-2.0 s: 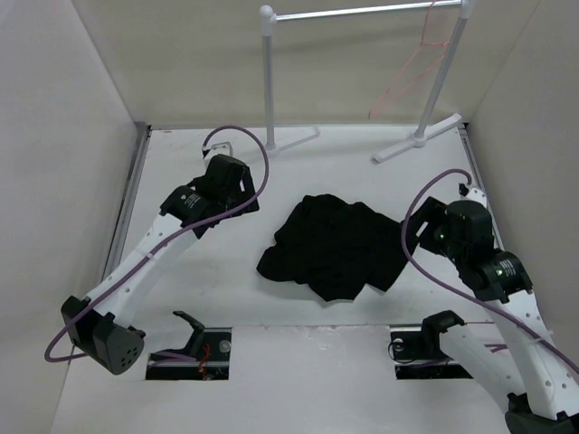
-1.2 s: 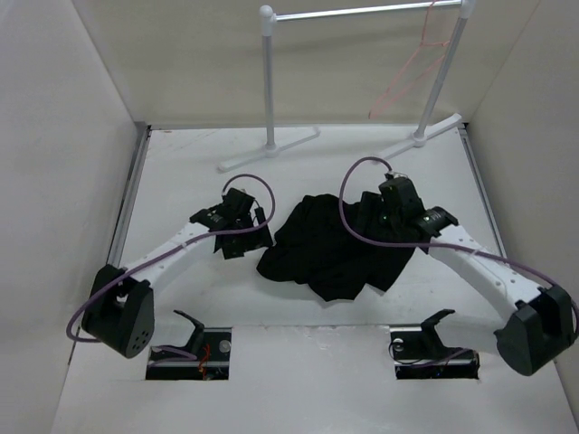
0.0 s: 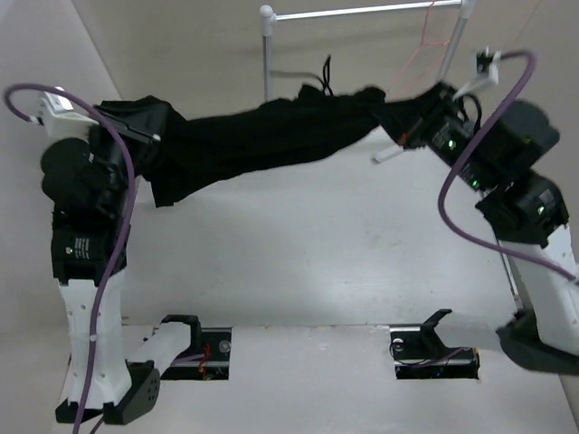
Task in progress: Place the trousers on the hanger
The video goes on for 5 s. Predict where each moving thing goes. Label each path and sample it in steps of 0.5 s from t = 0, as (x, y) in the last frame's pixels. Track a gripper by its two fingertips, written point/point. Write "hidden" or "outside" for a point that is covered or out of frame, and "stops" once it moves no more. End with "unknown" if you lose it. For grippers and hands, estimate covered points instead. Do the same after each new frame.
black trousers: (242, 140) (265, 235) (268, 237) (268, 237) (267, 239) (267, 245) (270, 250) (270, 250) (270, 248) (271, 241) (276, 234)
robot's left gripper: (165, 107)/(167, 104) (243, 238)/(261, 227) (201, 233)/(217, 218) (199, 245)/(218, 230) (209, 248)/(211, 246) (184, 270)/(188, 265) (179, 210)/(195, 194) (186, 201)/(199, 189) (191, 198)/(193, 197) (147, 172)/(148, 170) (123, 165)/(124, 162)
robot's right gripper: (370, 101)/(370, 101) (408, 225)/(422, 239) (406, 226)/(422, 237) (404, 237)/(417, 246) (422, 231)/(422, 231) (420, 268)/(424, 272) (406, 240)/(406, 241) (401, 221)/(419, 235) (398, 222)/(398, 222) (424, 201)/(424, 201) (446, 194)/(446, 194)

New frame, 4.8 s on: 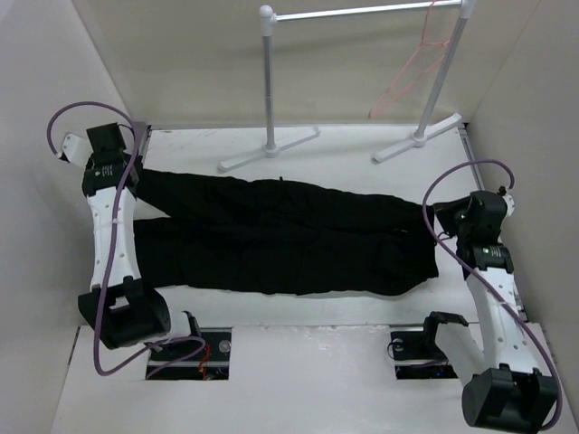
black trousers: (276, 237) (275, 228) (275, 228) (275, 228) (281, 230) (309, 238) stops
robot's left gripper: (131, 170)/(131, 168) (130, 145)/(131, 143) (154, 148)/(164, 133) (237, 228)/(253, 217) (260, 245)/(277, 237) (214, 236)/(229, 221) (173, 220)/(180, 204) (175, 200)/(176, 198) (157, 193)/(160, 190) (148, 213)/(157, 198) (170, 191)/(179, 180)
robot's right gripper: (437, 203)/(437, 203) (441, 186)/(441, 186) (447, 150)/(454, 168) (436, 235)/(445, 251) (435, 253)/(435, 253) (463, 226)/(471, 250) (401, 223)/(404, 225) (379, 248)/(391, 258) (375, 245)/(389, 256) (380, 242)/(382, 243) (370, 235)/(381, 242)

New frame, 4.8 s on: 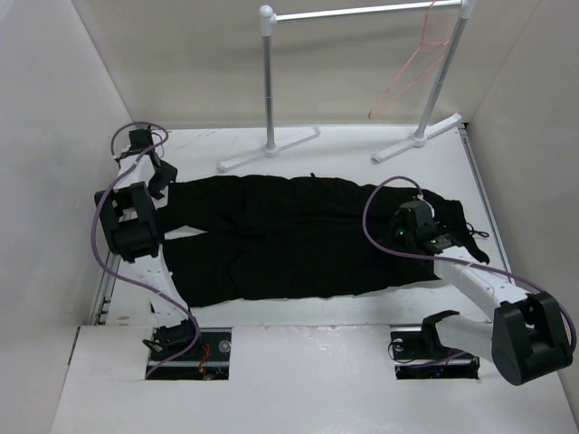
black trousers: (313, 239) (313, 239) (303, 240) (299, 241) (299, 241) (298, 235) (296, 227) stops
robot's left gripper: (164, 195)/(173, 182) (172, 187)/(174, 185) (143, 160)/(144, 158) (152, 166)/(158, 159) (170, 206)/(183, 193) (170, 283)/(178, 269) (160, 240)/(168, 227) (147, 282)/(152, 263) (149, 277)/(151, 265) (153, 264)/(153, 261) (156, 259)/(157, 257)
robot's right gripper: (373, 238)/(379, 242) (369, 234)/(382, 243) (367, 233)/(383, 244) (385, 217)/(389, 220) (382, 203)/(382, 204) (363, 226)/(364, 228) (372, 225)/(380, 230) (371, 232)/(379, 237) (396, 240)/(407, 252) (438, 265)/(444, 276) (445, 266)/(445, 266)

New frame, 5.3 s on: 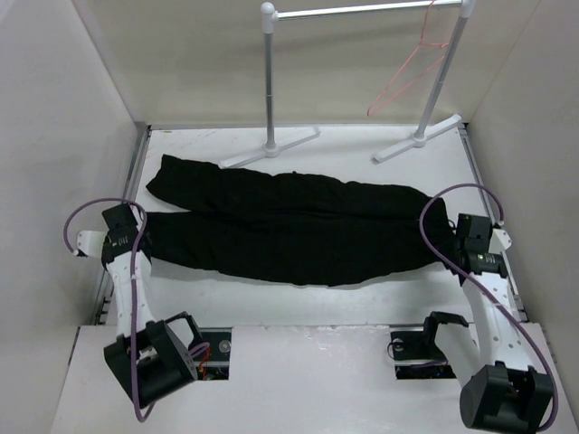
black trousers: (296, 225) (286, 212) (306, 197) (306, 199) (306, 199) (306, 199) (304, 210) (300, 230) (295, 230) (305, 229) (327, 230)
robot's left gripper: (140, 252)/(141, 250) (121, 206)/(122, 204) (149, 145)/(150, 143) (160, 164)/(171, 150) (169, 209)/(178, 190) (176, 196)/(179, 188) (167, 218)/(168, 215) (153, 253)/(162, 236) (206, 219)/(221, 205) (213, 241)/(228, 228) (255, 256)/(273, 248)
robot's right gripper: (442, 253)/(442, 253) (444, 230)/(444, 230) (438, 179)/(438, 179) (427, 163)/(436, 177) (412, 210)/(421, 225) (424, 222)/(426, 228) (443, 223)/(443, 223) (443, 239)/(448, 261) (441, 236)/(449, 260) (442, 236)/(442, 236) (510, 173)/(510, 174)

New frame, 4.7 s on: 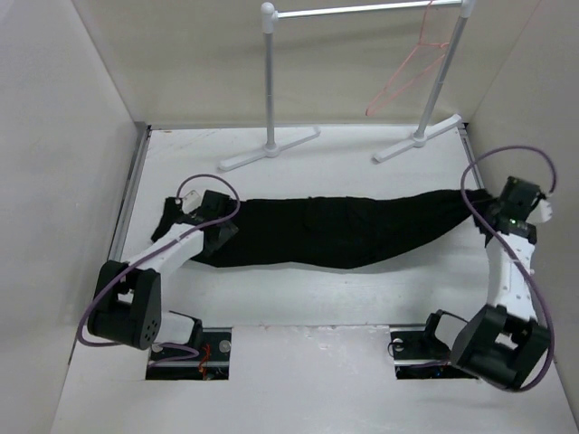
black trousers: (317, 230) (335, 230) (310, 236) (281, 244) (276, 246) stops
robot's left gripper: (215, 246)/(229, 233) (265, 246)/(282, 238) (174, 243)/(184, 225) (156, 253)/(164, 232) (230, 239)/(245, 226) (220, 248)/(233, 235) (251, 236)/(260, 230) (240, 270)/(250, 263) (246, 242)/(257, 235) (244, 226)/(254, 218) (244, 215)/(253, 208)
robot's right gripper: (474, 209)/(475, 209) (474, 162)/(474, 162) (319, 151)/(320, 151) (211, 257)/(234, 251) (330, 222)/(330, 222) (338, 261)/(339, 261) (324, 214)/(325, 214) (321, 209)/(321, 209) (325, 188)/(332, 195) (344, 251)/(348, 254) (360, 160)/(361, 160)

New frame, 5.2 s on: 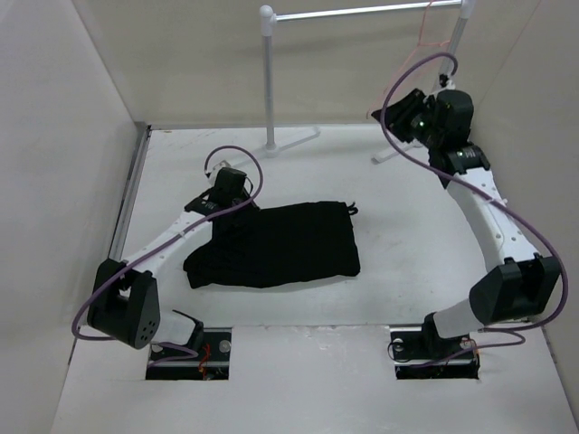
pink wire hanger: (413, 71) (413, 71) (411, 69) (409, 94) (383, 180) (378, 203) (378, 215) (370, 227) (360, 236) (353, 240) (340, 239)
robot's left gripper: (253, 213)/(258, 210) (259, 215)/(265, 211) (258, 212)/(271, 205) (278, 156)/(296, 148) (356, 171)/(376, 171) (373, 189)/(379, 189) (378, 199)/(384, 199) (365, 217)/(367, 217) (351, 226)/(353, 226) (342, 232)/(344, 231) (333, 231)/(336, 231)
robot's right gripper: (374, 113)/(379, 118) (385, 83)/(391, 90) (384, 79)/(384, 79) (383, 111)/(383, 111) (364, 198)/(364, 198) (360, 220)/(360, 220) (366, 231)/(366, 231) (371, 235)/(380, 240) (368, 234)/(371, 236) (349, 235)/(358, 241) (351, 234)/(351, 234)

